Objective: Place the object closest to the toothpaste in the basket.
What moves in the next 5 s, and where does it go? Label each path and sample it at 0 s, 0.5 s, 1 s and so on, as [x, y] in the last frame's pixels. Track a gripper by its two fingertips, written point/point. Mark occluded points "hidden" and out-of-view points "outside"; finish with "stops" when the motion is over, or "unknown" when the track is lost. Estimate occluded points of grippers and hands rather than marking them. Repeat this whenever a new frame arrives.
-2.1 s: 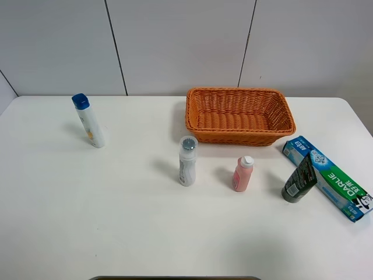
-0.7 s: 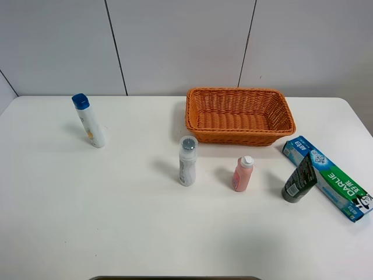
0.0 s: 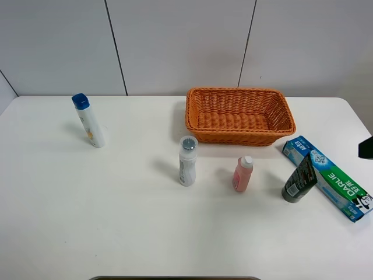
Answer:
black cosmetic tube: [300, 181] [300, 181] [300, 181] [300, 181] [300, 181] [300, 181] [300, 181] [299, 181] [297, 181] [297, 179] [303, 157]
black robot gripper: outside outside [312, 162]/[346, 167] [299, 164]/[329, 168] [291, 172]/[319, 175] [288, 176]/[315, 179] [287, 177]/[313, 179] [288, 177]/[311, 180] [294, 176]/[302, 178] [295, 173]/[303, 176] [300, 152]/[309, 155]

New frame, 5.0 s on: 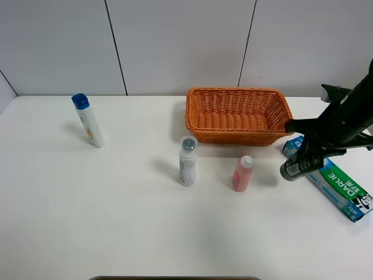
black cosmetic tube: [302, 162] [311, 106] [304, 83] [287, 93] [270, 102] [264, 110] [263, 114] [263, 116] stops
black robot gripper: [300, 156]/[308, 160] [310, 97]/[319, 102] [302, 75]/[311, 80] [286, 85]/[294, 90] [269, 96]/[276, 99] [263, 104]/[270, 107] [268, 101]/[281, 104] [276, 92]/[299, 95] outside outside outside

